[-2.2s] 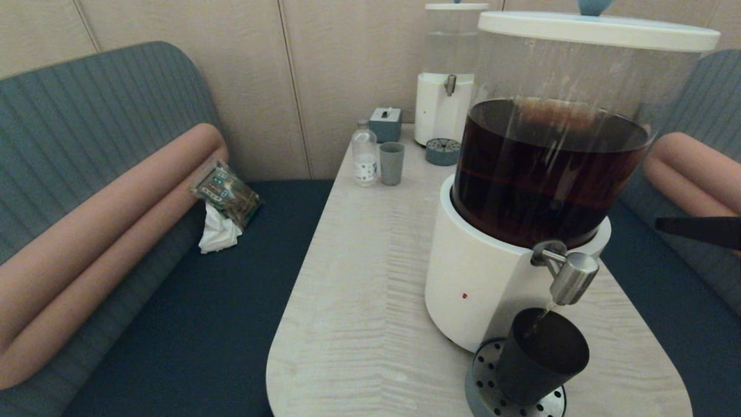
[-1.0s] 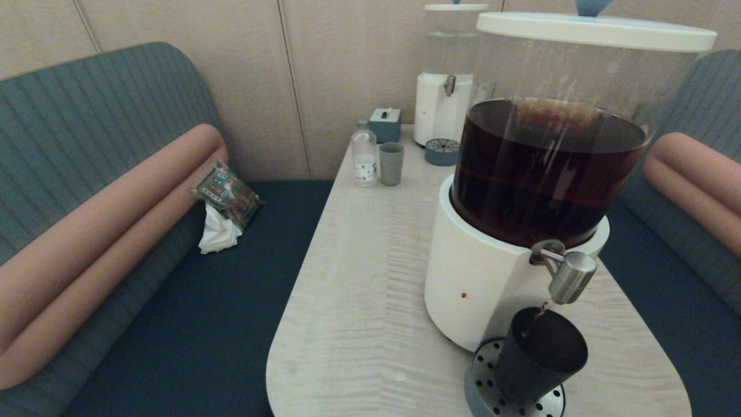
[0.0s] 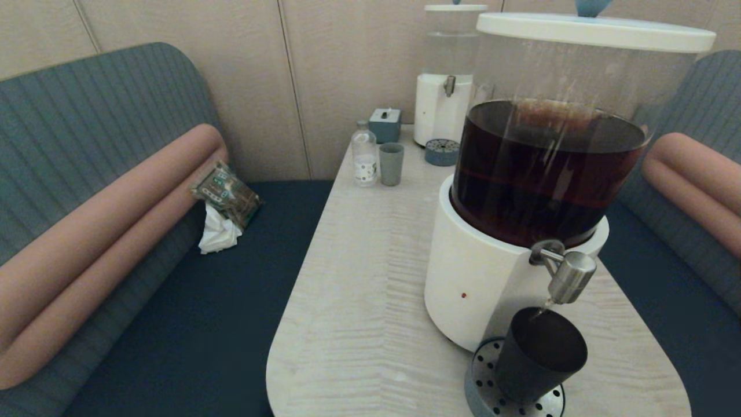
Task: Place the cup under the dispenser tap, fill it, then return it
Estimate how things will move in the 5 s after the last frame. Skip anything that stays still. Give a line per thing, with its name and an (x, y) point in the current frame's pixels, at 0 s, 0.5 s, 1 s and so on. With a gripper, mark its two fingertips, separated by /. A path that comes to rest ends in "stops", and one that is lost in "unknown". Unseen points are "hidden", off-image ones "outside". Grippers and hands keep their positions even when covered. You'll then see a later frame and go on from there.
robot's left gripper: outside outside outside outside outside outside outside outside outside outside (206, 114)/(206, 114)

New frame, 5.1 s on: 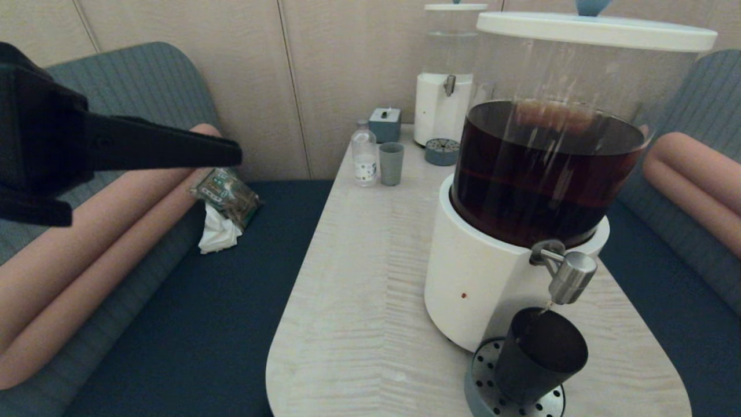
metal dispenser tap lever: (553, 256) (553, 256) (553, 256) (553, 256) (553, 256) (553, 256) (553, 256) (556, 255) (560, 254) (567, 251) (573, 249)
robot's left gripper: (235, 141)/(235, 141) (287, 236)/(287, 238) (365, 251)/(365, 253) (466, 265)/(467, 267) (509, 284)/(510, 286) (532, 281)/(533, 283) (546, 271)/(547, 273) (555, 269)/(556, 270) (564, 261)/(565, 263) (569, 253)/(570, 254) (575, 246)/(576, 248)

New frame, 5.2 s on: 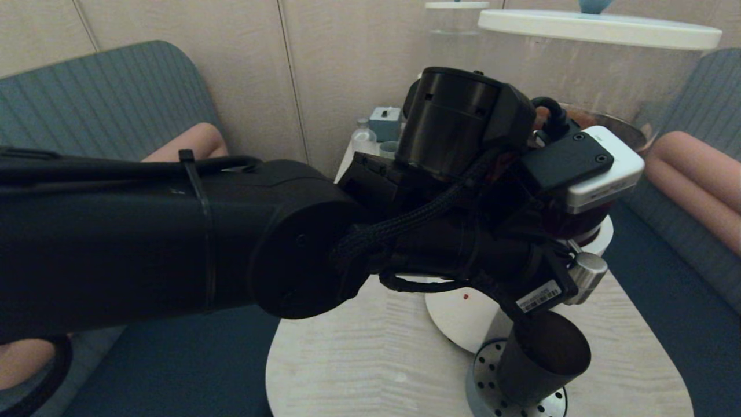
robot's left gripper: (573, 249)/(574, 251) (534, 266)/(536, 268) (354, 240)/(355, 242) (198, 394)/(197, 396) outside outside (253, 362)/(253, 363) (332, 306)/(333, 307) (366, 309)/(367, 310) (372, 318)/(375, 328) (399, 310)/(416, 356)

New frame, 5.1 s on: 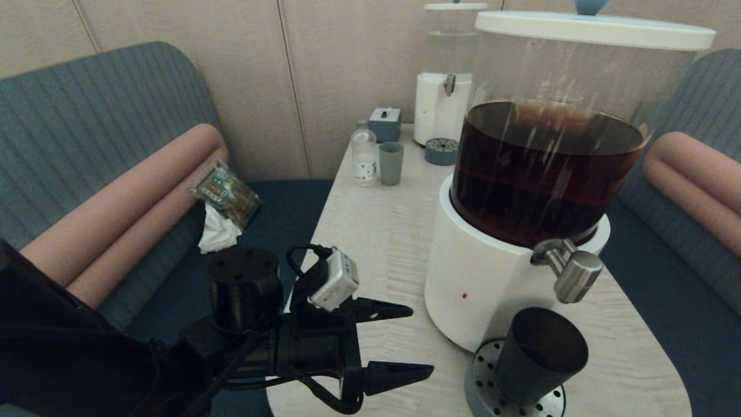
black cup: (541, 357) (541, 357) (541, 357) (541, 357) (541, 357) (541, 357) (541, 357) (542, 357) (546, 361) (549, 364) (549, 371)
robot's left gripper: (410, 308)/(430, 361) (440, 311)/(465, 383) (472, 317)/(505, 398) (481, 317)/(517, 397) (487, 313)/(524, 388) (493, 313)/(529, 386) (508, 320)/(546, 396) (519, 322)/(559, 400) (531, 330)/(572, 411) (536, 335)/(570, 398) (538, 347)/(562, 393)

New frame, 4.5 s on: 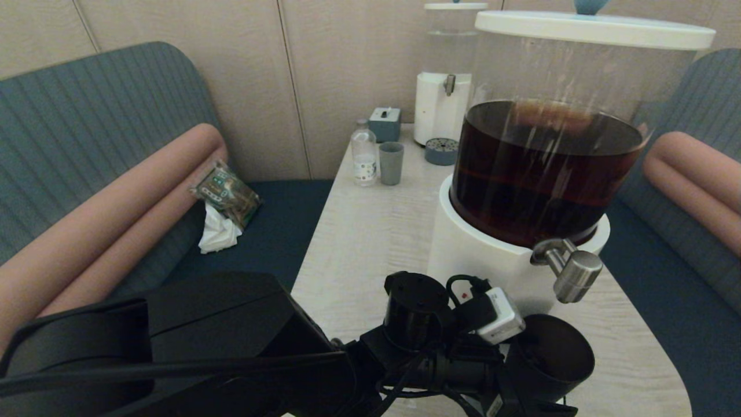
black cup: (549, 364) (549, 370) (538, 370) (499, 352) (459, 333) (410, 305) (349, 265) (330, 239) (340, 236) (343, 240) (344, 245)
robot's left gripper: (535, 334)/(571, 401) (538, 346)/(563, 393) (531, 348)/(557, 396) (514, 335)/(543, 383) (466, 320)/(496, 362) (402, 277)/(429, 305) (340, 243)/(364, 261) (331, 222)/(354, 234) (342, 224)/(363, 233) (341, 233)/(360, 242) (342, 237)/(361, 245)

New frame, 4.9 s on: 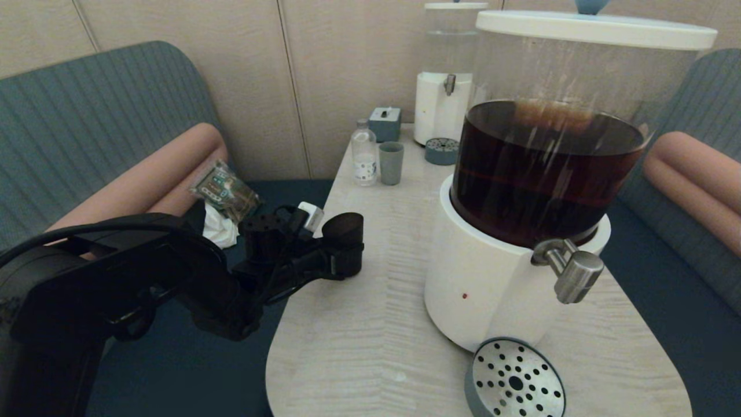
robot's left gripper: (342, 236)/(361, 245) (342, 238)/(361, 246) (336, 239)/(365, 252) (323, 249)/(357, 266) (294, 247)/(335, 273) (252, 250)/(275, 269) (113, 207)/(114, 208) outside outside outside outside

